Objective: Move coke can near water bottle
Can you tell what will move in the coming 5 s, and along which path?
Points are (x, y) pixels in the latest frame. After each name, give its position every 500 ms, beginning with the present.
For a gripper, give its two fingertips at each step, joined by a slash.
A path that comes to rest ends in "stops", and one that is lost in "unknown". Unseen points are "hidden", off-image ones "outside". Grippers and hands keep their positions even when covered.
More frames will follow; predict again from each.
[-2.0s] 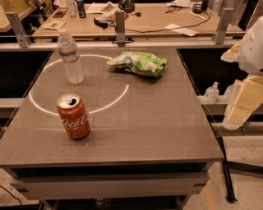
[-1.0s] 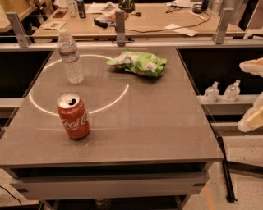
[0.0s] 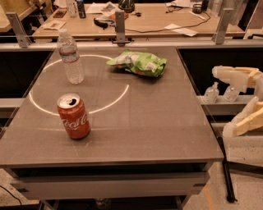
robot gripper: (214, 71)/(226, 132) (209, 73)/(216, 134) (196, 77)/(189, 140) (183, 81)/(163, 140) (174, 83)/(149, 138) (169, 83)/(141, 137) (162, 87)/(129, 141) (144, 88)/(109, 141) (123, 86)/(89, 143) (112, 88)/(80, 144) (100, 90)/(71, 145)

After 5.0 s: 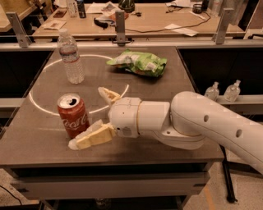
red coke can: (74, 116) (74, 116) (74, 116) (72, 117) (70, 118) (69, 118) (74, 110) (85, 98) (97, 87) (102, 78) (99, 76)
robot gripper: (100, 90)/(71, 145) (94, 92)/(67, 144) (83, 96)/(60, 141) (78, 98)/(58, 135) (74, 100)/(57, 130) (71, 102)/(55, 125) (76, 94)/(61, 116) (89, 84)/(73, 103) (101, 75)/(84, 89) (106, 67)/(90, 80) (104, 66)/(87, 78)

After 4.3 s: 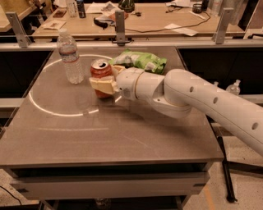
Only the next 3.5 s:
red coke can: (102, 78) (100, 77) (96, 74) (92, 72) (87, 71) stops
robot gripper: (107, 68)/(90, 80) (105, 66)/(88, 79) (101, 64)/(84, 76) (96, 62)/(80, 74) (91, 61)/(76, 73) (89, 59)/(74, 71) (89, 57)/(72, 75) (90, 56)/(70, 79)

